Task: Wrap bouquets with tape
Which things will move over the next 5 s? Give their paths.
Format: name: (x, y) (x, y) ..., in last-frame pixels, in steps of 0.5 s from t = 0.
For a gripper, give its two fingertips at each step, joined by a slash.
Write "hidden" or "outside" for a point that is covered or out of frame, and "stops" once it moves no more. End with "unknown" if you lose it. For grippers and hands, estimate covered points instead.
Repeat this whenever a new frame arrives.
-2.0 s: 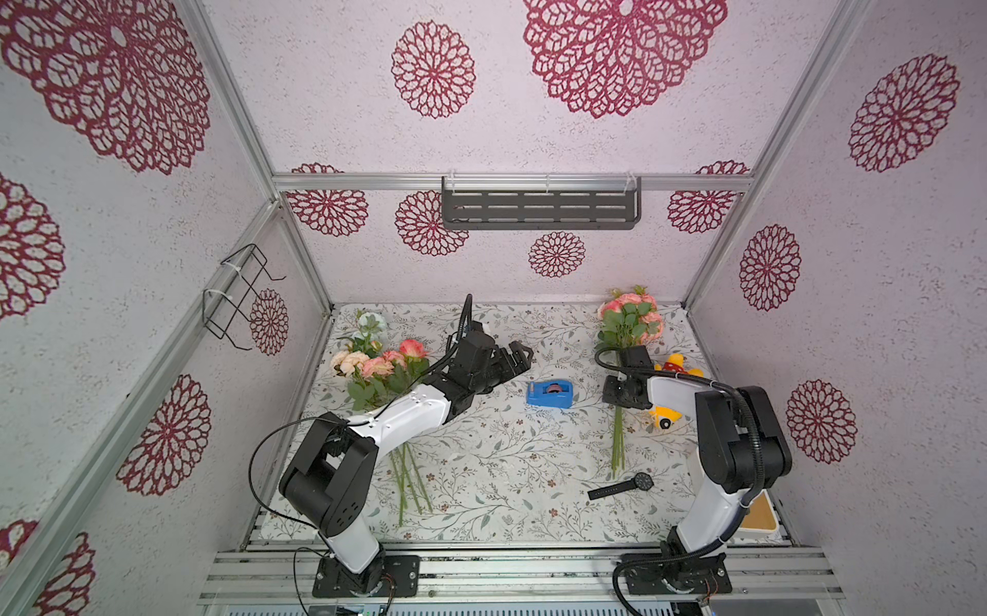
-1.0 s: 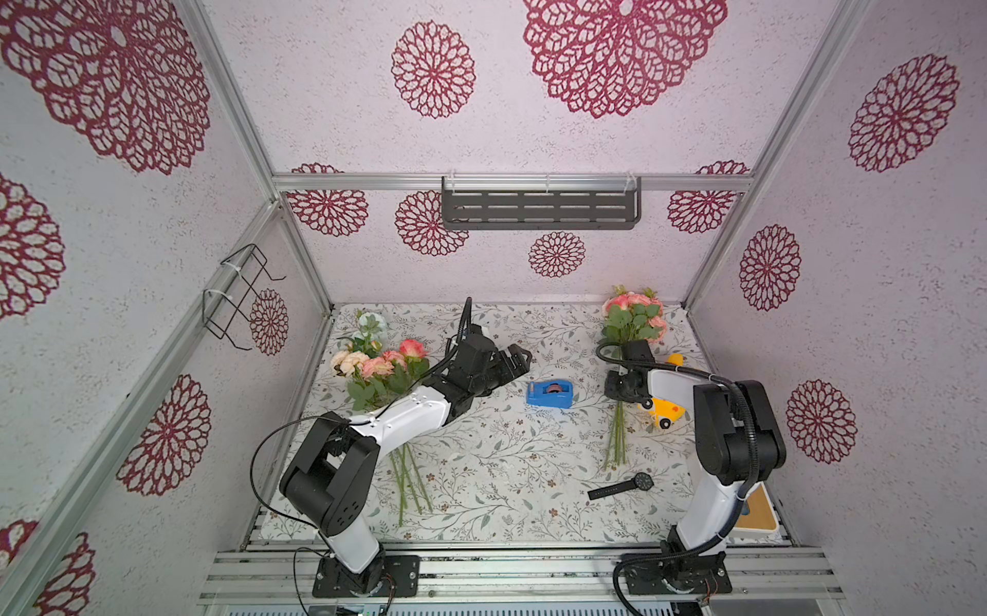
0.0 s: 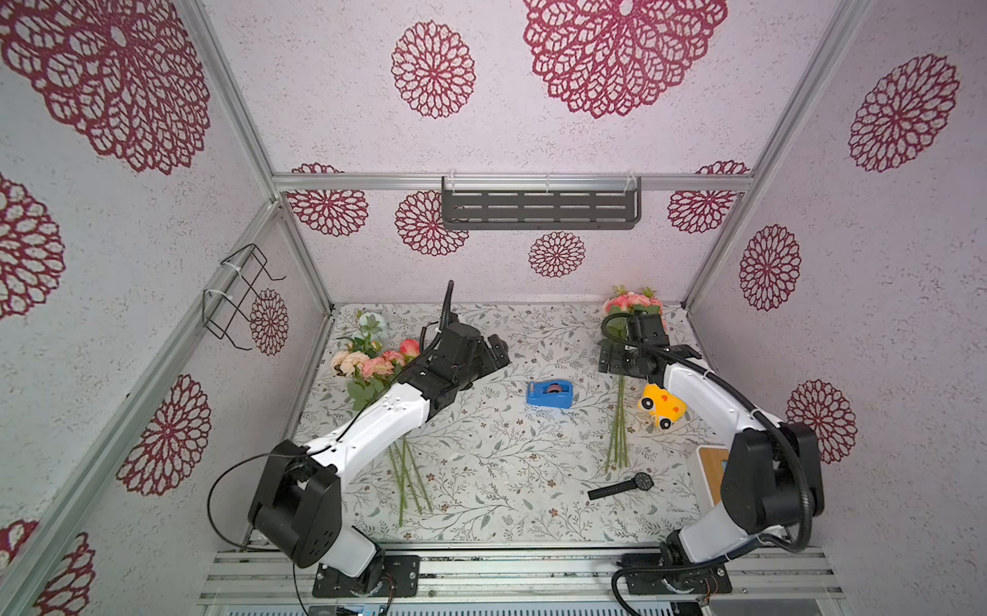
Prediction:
bouquet of peach, pink and pale blue flowers: (386, 400) (386, 400) (386, 400) (386, 400) (388, 400) (401, 397) (424, 398) (430, 404) stops
blue tape dispenser: (549, 394) (549, 394) (549, 394) (549, 394) (549, 394) (549, 394) (549, 394) (549, 394) (549, 393) (547, 390) (520, 396)
robot's left gripper: (473, 362)/(504, 345) (398, 412)/(433, 389) (373, 445)/(409, 423) (379, 446)/(411, 429) (392, 440)/(409, 431) (431, 434)/(432, 433) (463, 430)/(464, 428) (461, 442)/(468, 430) (459, 433)/(479, 406) (453, 402)/(478, 382) (478, 380)/(503, 374)
robot's right gripper: (602, 359)/(640, 365) (586, 361)/(621, 365) (559, 384)/(590, 386) (558, 384)/(587, 386) (555, 387)/(585, 389) (555, 390)/(585, 392) (557, 396)/(587, 399) (558, 386)/(588, 390) (564, 387)/(583, 391) (562, 380)/(570, 380) (529, 384)/(535, 382)

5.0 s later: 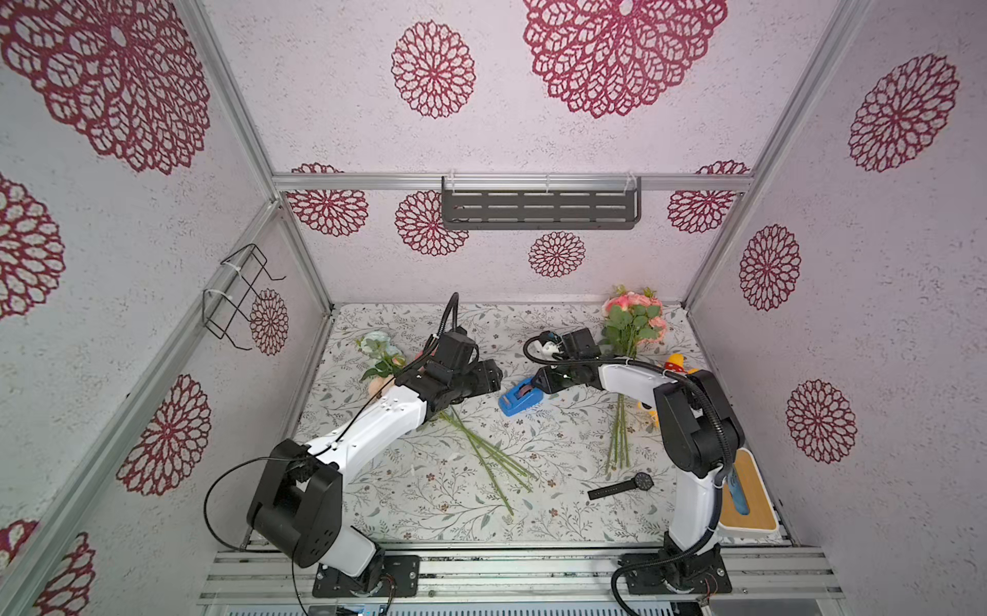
robot's left gripper: (476, 381)/(501, 374) (478, 386)/(497, 382) (489, 390)/(503, 389) (496, 400)/(506, 400) (497, 403)/(505, 403) (501, 406)/(507, 407) (503, 410)/(504, 411) (503, 408)/(504, 408) (494, 425)/(494, 425) (482, 430)/(482, 430) (484, 431)/(485, 431)

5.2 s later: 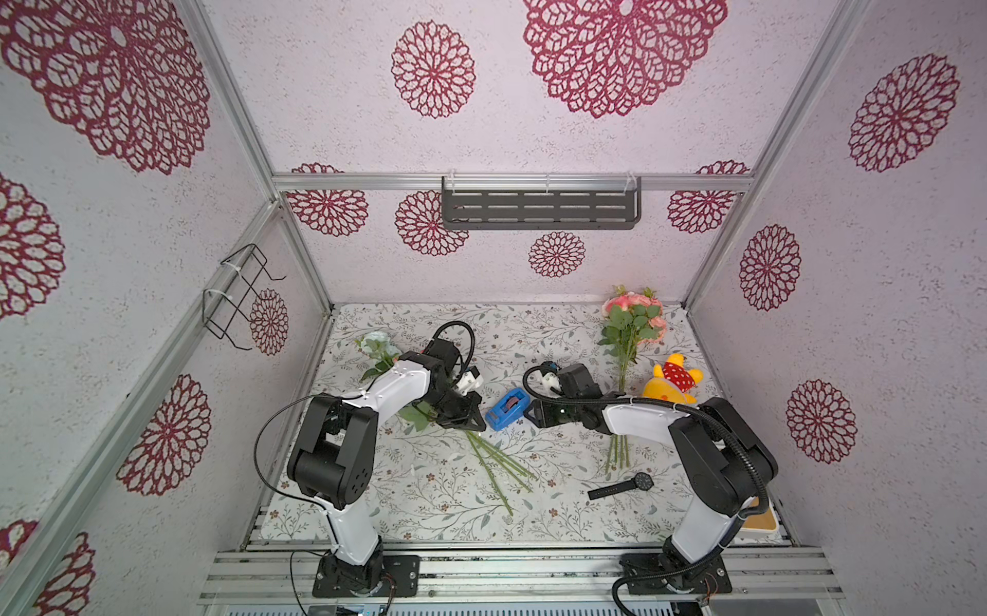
robot's left gripper: (485, 429)/(485, 429) (478, 433)/(479, 433) (472, 436)/(472, 436) (468, 440)/(468, 440) (466, 441)/(468, 441) (459, 445)/(467, 444) (447, 447)/(462, 445) (442, 449)/(461, 429) (443, 445)/(455, 419) (441, 440)/(450, 414) (444, 437)/(452, 412)
robot's right gripper: (524, 415)/(538, 412) (506, 417)/(519, 412) (504, 418)/(518, 413) (503, 417)/(516, 412) (503, 417)/(516, 411) (503, 417)/(516, 411) (503, 428)/(522, 418) (480, 441)/(499, 425) (481, 440)/(499, 425) (470, 438)/(487, 425) (472, 446)/(491, 430)

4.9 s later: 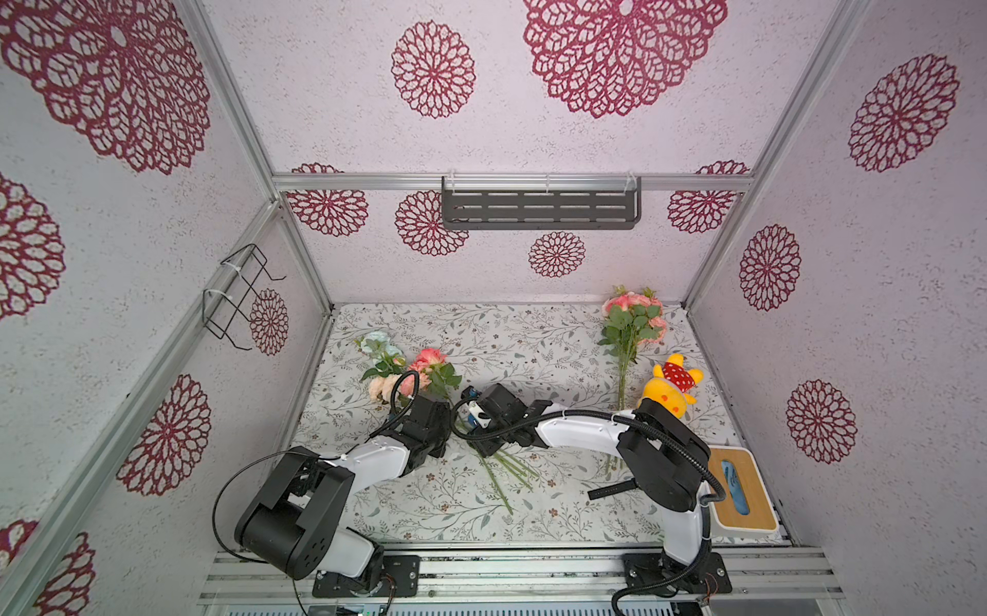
robot's left gripper: (443, 437)/(452, 412) (443, 436)/(452, 411) (440, 430)/(452, 406) (441, 431)/(452, 407) (445, 431)/(455, 408) (453, 422)/(461, 399) (455, 418)/(460, 399) (460, 416)/(463, 402) stops

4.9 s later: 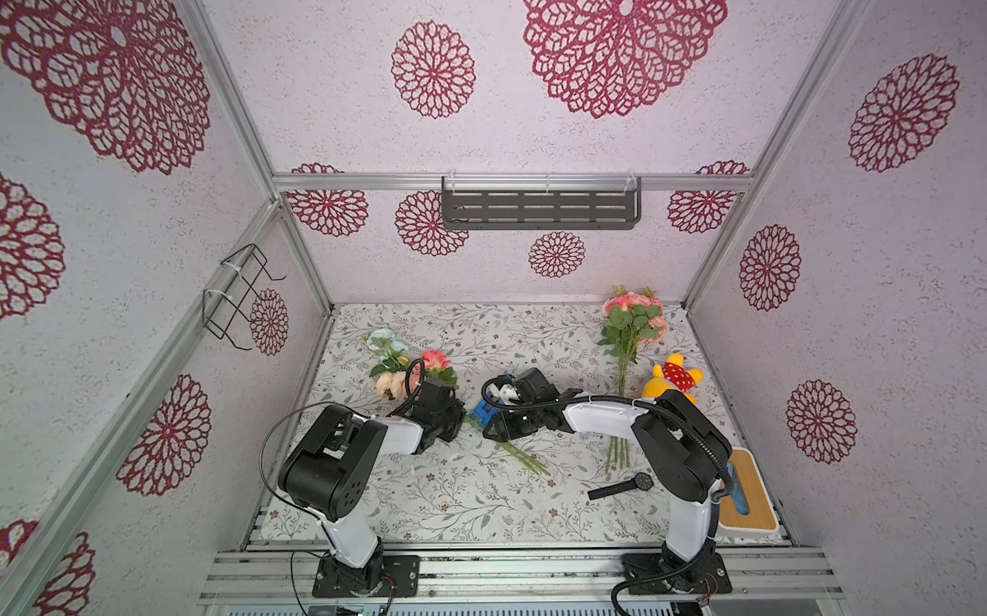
robot's left gripper: (464, 415)/(465, 412) (464, 416)/(464, 414) (462, 418)/(463, 415) (459, 420)/(463, 411) (454, 439)/(459, 421) (455, 426)/(460, 407) (464, 423)/(470, 404) (468, 430)/(474, 411) (473, 426)/(476, 417) (470, 427)/(475, 412) (464, 423)/(474, 399)
robot's right gripper: (483, 435)/(498, 432) (480, 436)/(493, 436) (482, 443)/(486, 441) (483, 442)/(486, 440) (480, 435)/(482, 434) (478, 434)/(480, 433) stops

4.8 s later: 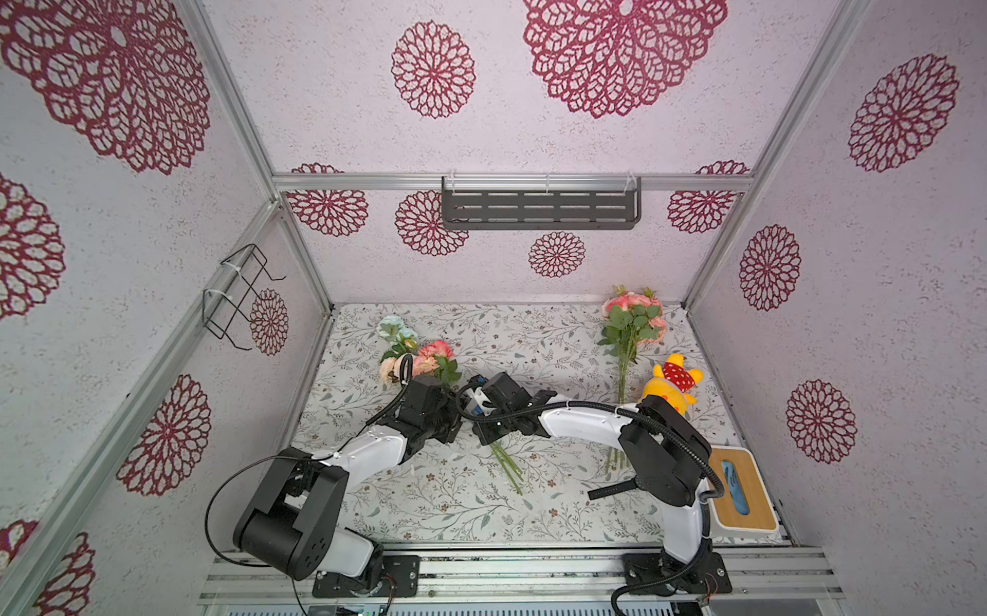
bouquet of peach, pink and pale blue flowers: (436, 387) (436, 387) (435, 387) (435, 387) (437, 374) (436, 368) (441, 369) (445, 369) (451, 370) (458, 370) (461, 362)
robot's left gripper: (462, 422)/(470, 398) (473, 417)/(480, 401) (475, 414)/(477, 411) (474, 413)/(475, 411) (479, 390)/(479, 388) (476, 393)/(477, 392) (480, 386)/(481, 385) (475, 397)/(483, 384) (480, 400)/(488, 386) (489, 396)/(490, 393) (491, 389)/(493, 386)
robot's right gripper: (475, 430)/(477, 429) (474, 428)/(476, 426) (475, 427)/(477, 426) (482, 429)/(495, 424) (495, 413)/(510, 413) (486, 411)/(491, 414) (483, 415)/(485, 416) (484, 421)/(487, 420) (492, 426)/(495, 424) (498, 423)/(500, 422) (492, 414)/(507, 411)

